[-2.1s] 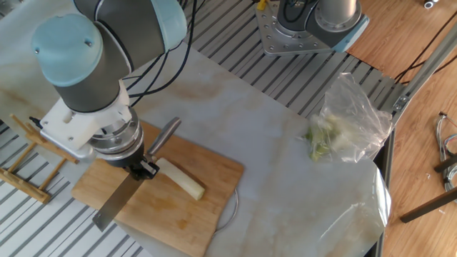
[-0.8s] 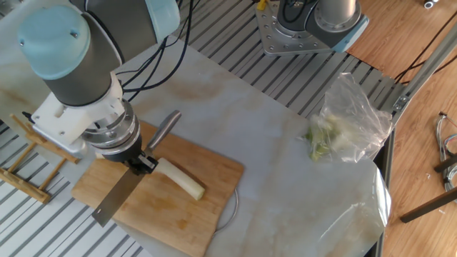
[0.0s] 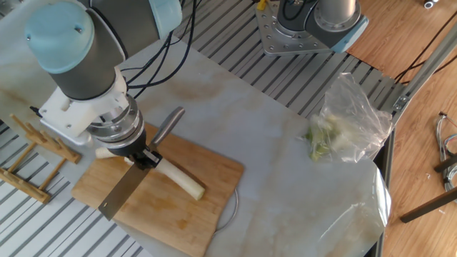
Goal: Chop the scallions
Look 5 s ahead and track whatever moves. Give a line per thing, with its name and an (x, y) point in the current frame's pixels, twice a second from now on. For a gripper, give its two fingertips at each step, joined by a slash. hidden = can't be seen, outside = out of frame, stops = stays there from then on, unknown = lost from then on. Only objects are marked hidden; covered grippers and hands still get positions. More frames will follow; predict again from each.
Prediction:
steel kitchen knife: (140, 166) (139, 163) (140, 159) (140, 156) (141, 153) (135, 153) (123, 155) (102, 165) (90, 174) (89, 173) (90, 168)
gripper: (144, 166)/(143, 165) (144, 161)/(144, 161) (142, 158)/(142, 158) (144, 157)/(143, 157) (145, 153)/(145, 152) (141, 150)/(141, 149) (130, 154)/(129, 153) (109, 162)/(108, 162) (95, 172)/(95, 171) (93, 171)/(92, 171) (96, 165)/(95, 164)

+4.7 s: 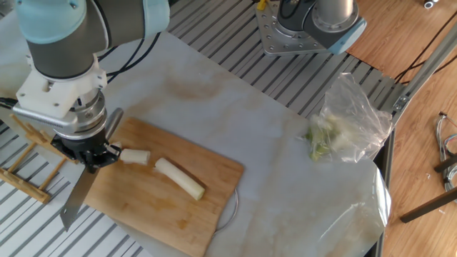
steel kitchen knife: (89, 171) (91, 166) (87, 166) (88, 165) (94, 161) (96, 164) (99, 167) (99, 165) (100, 162) (101, 160) (101, 156)
short frayed scallion piece: (109, 151) (109, 151) (110, 151) (112, 150) (116, 149) hidden hidden hidden hidden (120, 143) (120, 141)
gripper: (94, 170)/(93, 169) (95, 164)/(95, 163) (91, 164)/(91, 164) (92, 162)/(91, 162) (98, 159)/(98, 159) (100, 163)/(100, 163) (103, 167)/(103, 166) (107, 162)/(107, 162) (105, 160)/(105, 160) (106, 157)/(106, 157) (107, 155)/(106, 155)

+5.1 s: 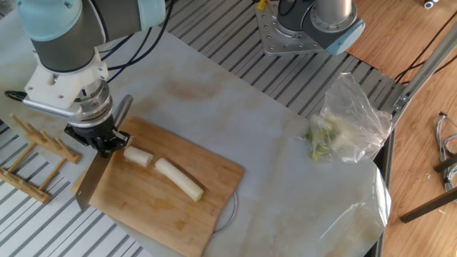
steel kitchen knife: (101, 156) (98, 157) (96, 154) (101, 151) (105, 151) (107, 155) (112, 155) (114, 153) (111, 151) (107, 150) (106, 147)
short frayed scallion piece: (120, 141) (120, 140) (120, 140) (124, 139) (126, 138) (126, 138) (127, 137) stops
gripper: (107, 154)/(106, 154) (103, 155)/(103, 155) (101, 152)/(100, 152) (107, 149)/(107, 149) (111, 150)/(110, 149) (114, 156)/(113, 156) (118, 154)/(118, 154) (121, 152)/(120, 152) (116, 154)/(115, 154) (111, 150)/(110, 150) (112, 145)/(111, 145)

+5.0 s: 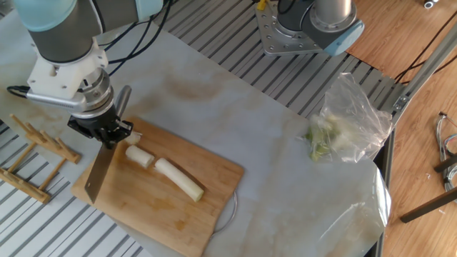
steel kitchen knife: (106, 147) (108, 146) (110, 153) (110, 153) (111, 153) (113, 155) (122, 157) (130, 159) (135, 160) (140, 161) (140, 161)
gripper: (111, 145)/(111, 145) (113, 145)/(113, 145) (115, 151)/(115, 151) (121, 153)/(120, 153) (121, 153)/(121, 153) (118, 153)/(117, 153) (128, 155)/(127, 155) (140, 160)/(139, 160) (146, 161)/(145, 161) stops

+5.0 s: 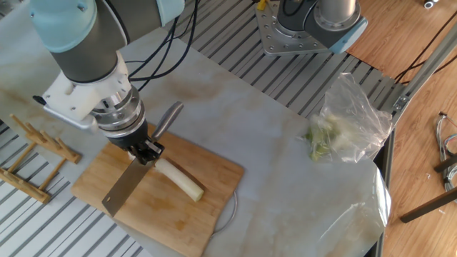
steel kitchen knife: (140, 161) (139, 159) (142, 157) (144, 154) (144, 152) (138, 151) (132, 152) (128, 151) (124, 151) (120, 149) (124, 150)
short white scallion piece: (142, 156) (141, 156) (140, 156) (139, 156) (139, 156) (135, 154) (130, 154) (126, 153) (122, 152) (118, 151) (118, 151)
gripper: (146, 161)/(146, 161) (145, 159)/(145, 159) (148, 156)/(147, 156) (149, 153)/(149, 153) (148, 151)/(148, 151) (143, 150)/(143, 150) (137, 151)/(137, 151) (133, 150)/(132, 150) (129, 149)/(128, 149) (125, 147)/(124, 147) (130, 149)/(130, 149)

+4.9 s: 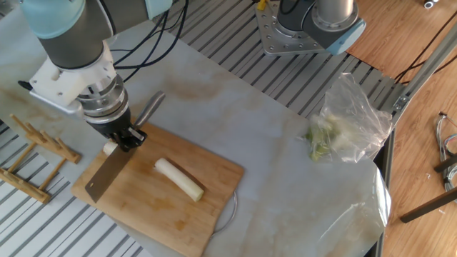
steel kitchen knife: (122, 149) (132, 152) (144, 156) (172, 167) (189, 174) (205, 179) (207, 173) (199, 149) (195, 124) (197, 112) (199, 106)
gripper: (128, 148)/(127, 148) (134, 149)/(133, 149) (148, 154)/(148, 154) (172, 163)/(171, 163) (195, 174)/(195, 174) (210, 185)/(209, 184) (212, 176)/(212, 175) (204, 155)/(203, 154) (199, 126)/(199, 126) (199, 113)/(198, 112) (202, 106)/(201, 106)

